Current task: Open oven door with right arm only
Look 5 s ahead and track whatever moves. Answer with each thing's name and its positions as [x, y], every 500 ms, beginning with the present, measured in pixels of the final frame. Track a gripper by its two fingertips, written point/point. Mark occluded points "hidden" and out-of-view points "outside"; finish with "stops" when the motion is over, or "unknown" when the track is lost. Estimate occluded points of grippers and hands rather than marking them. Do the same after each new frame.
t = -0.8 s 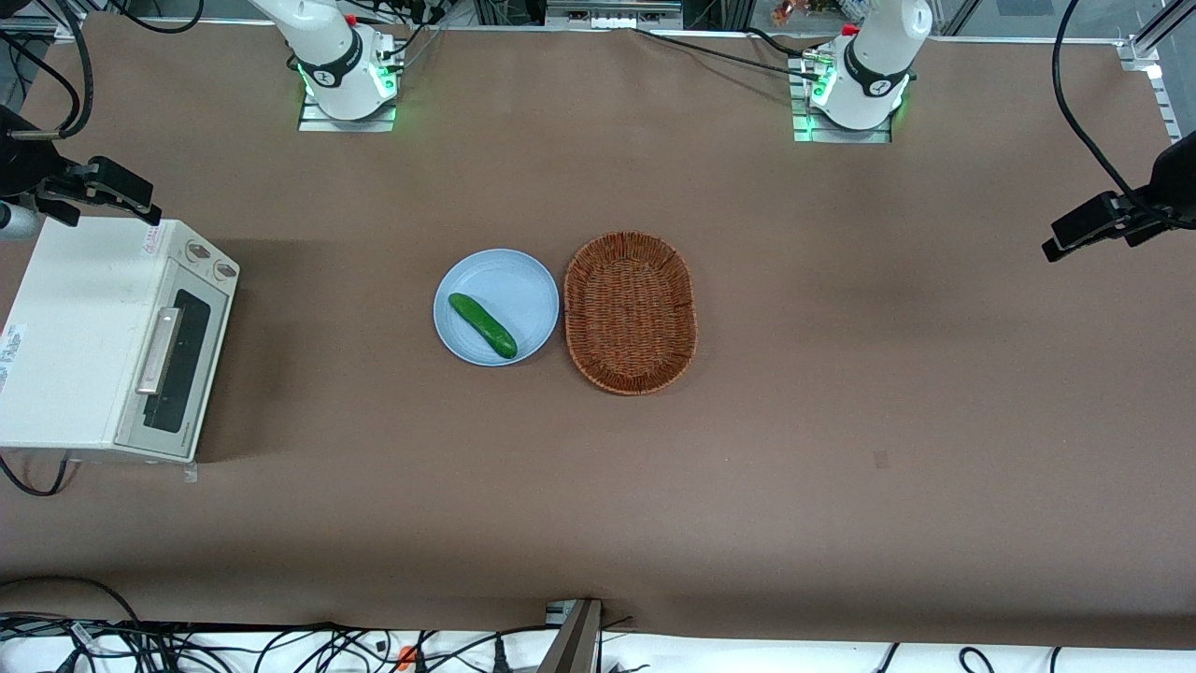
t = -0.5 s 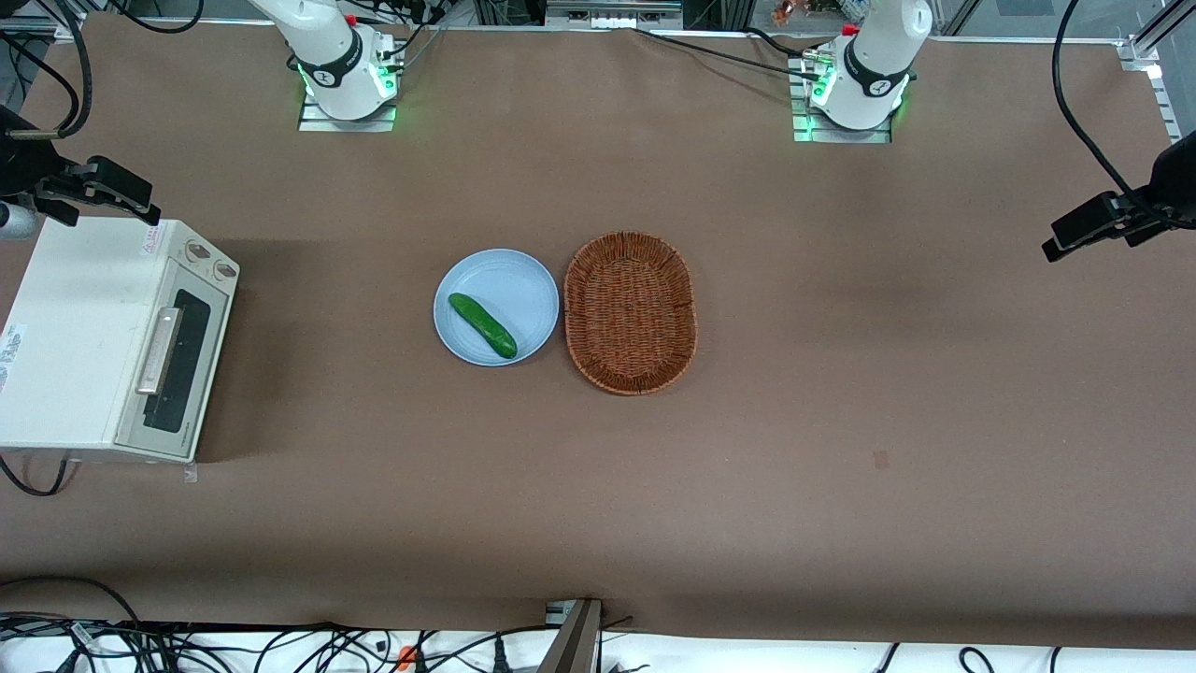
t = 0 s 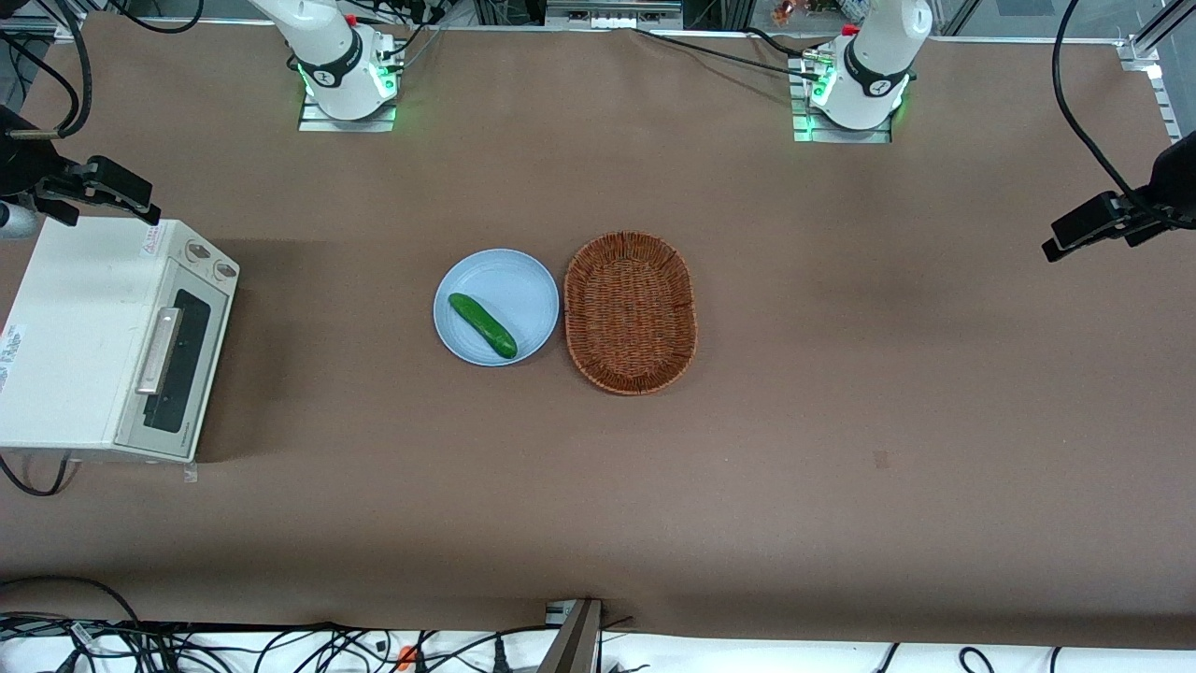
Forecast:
gripper: [79, 220]/[153, 219] [86, 214]/[159, 213] [90, 211]/[164, 209] [99, 211]/[172, 208] [182, 242]/[232, 238] [203, 283]/[213, 282] [178, 305]/[179, 305] [168, 320]/[168, 320] [155, 329]/[155, 329] [158, 332]/[159, 332] [169, 334]/[170, 334]

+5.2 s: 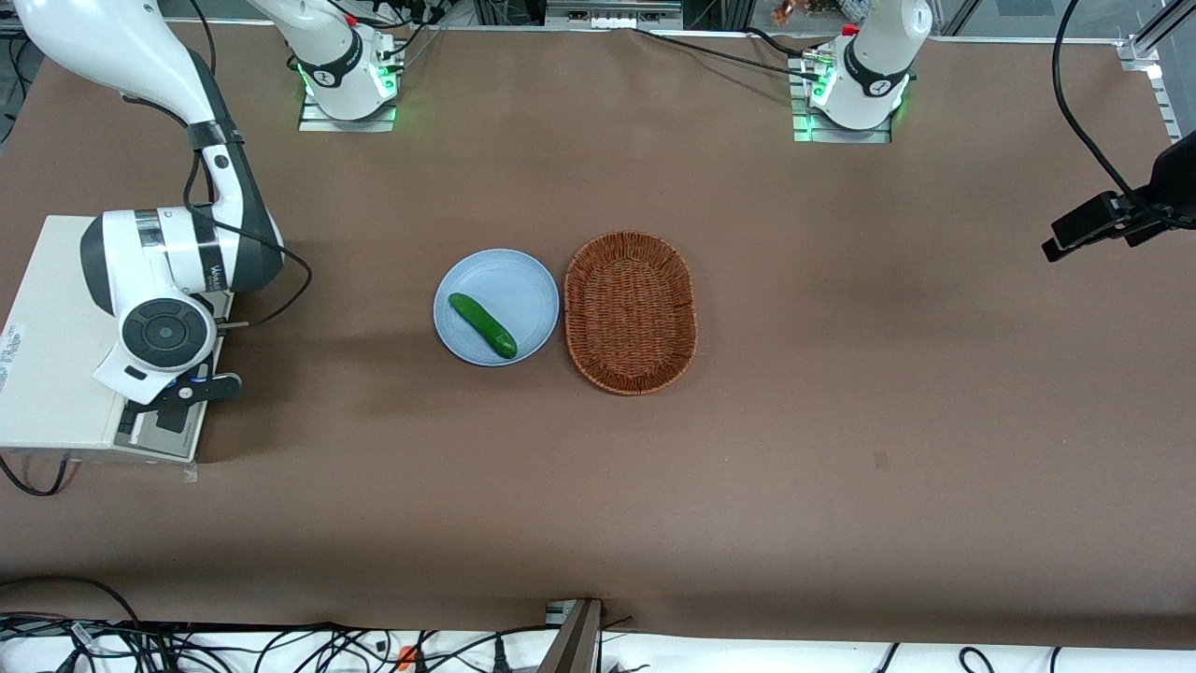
toaster oven door: [179, 365] [197, 365] [240, 372] [252, 376] stops
gripper: [177, 335]/[177, 335] [209, 341]/[209, 341] [287, 367]/[287, 367] [305, 379]/[306, 379] [303, 376]/[303, 376] [323, 373]/[324, 373] [298, 360]/[299, 360] [242, 320]/[245, 320] [156, 264]/[206, 265] [89, 213]/[160, 216] [59, 198]/[131, 203]

